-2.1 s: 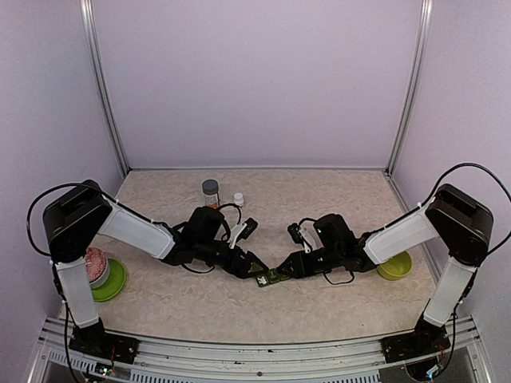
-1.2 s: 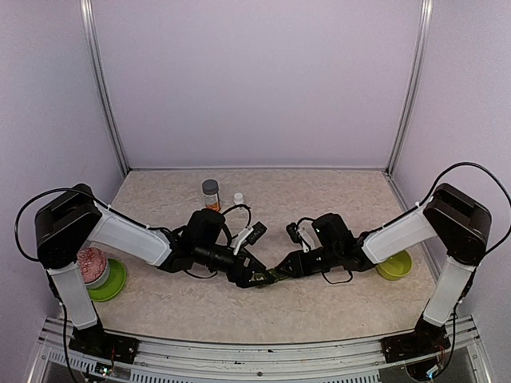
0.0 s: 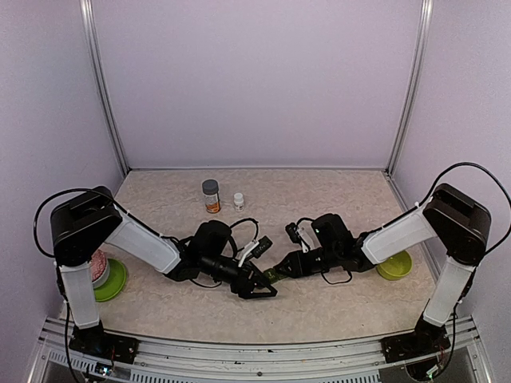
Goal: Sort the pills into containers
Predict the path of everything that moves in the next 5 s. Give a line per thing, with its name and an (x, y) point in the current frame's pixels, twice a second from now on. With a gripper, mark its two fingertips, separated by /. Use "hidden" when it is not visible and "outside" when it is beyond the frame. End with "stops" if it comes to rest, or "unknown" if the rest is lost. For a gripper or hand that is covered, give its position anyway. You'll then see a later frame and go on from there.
green pill organizer: (271, 276) (271, 276) (269, 275) (269, 273) (269, 269) (269, 267) (270, 259) (268, 248) stops
robot's left gripper: (269, 284)/(275, 293) (266, 270)/(274, 279) (255, 245)/(267, 257) (217, 223)/(233, 233) (206, 225)/(223, 232) (208, 226)/(225, 233) (208, 226)/(225, 234) (207, 231)/(224, 238) (224, 232)/(240, 235) (254, 234)/(268, 237) (262, 239)/(275, 243)
robot's right gripper: (276, 271)/(283, 270) (274, 271)/(285, 270) (275, 273)/(292, 261) (266, 293)/(280, 264) (266, 282)/(281, 253) (270, 277)/(276, 263) (274, 259)/(278, 246) (268, 254)/(272, 233) (275, 253)/(288, 230) (282, 254)/(302, 239) (281, 250)/(302, 238)

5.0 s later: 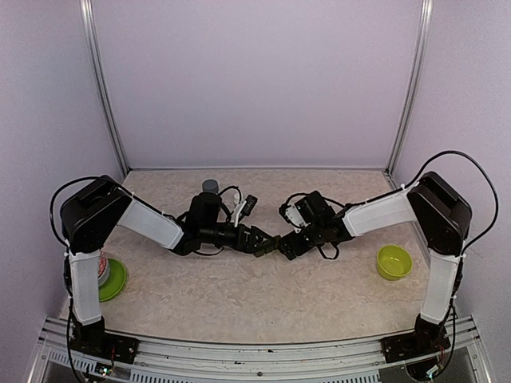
green pill organizer: (268, 247) (271, 252) (270, 252) (250, 258) (227, 265) hidden hidden (214, 259) (204, 251) (198, 246) (196, 244)
robot's left gripper: (263, 239)/(275, 243) (274, 251)/(286, 255) (260, 236)/(275, 238) (213, 235)/(236, 233) (201, 256)/(230, 257) (217, 262)/(247, 265) (219, 262)/(241, 264) (215, 259)/(233, 262) (197, 244)/(213, 247) (188, 238)/(211, 240) (180, 202)/(210, 203)
robot's right gripper: (281, 249)/(301, 237) (277, 245)/(298, 235) (286, 244)/(308, 235) (250, 258)/(274, 245) (253, 259)/(278, 246) (288, 253)/(313, 242) (288, 253)/(313, 241) (288, 252)/(313, 241) (288, 252)/(313, 241) (288, 253)/(314, 241) (303, 242)/(330, 232)

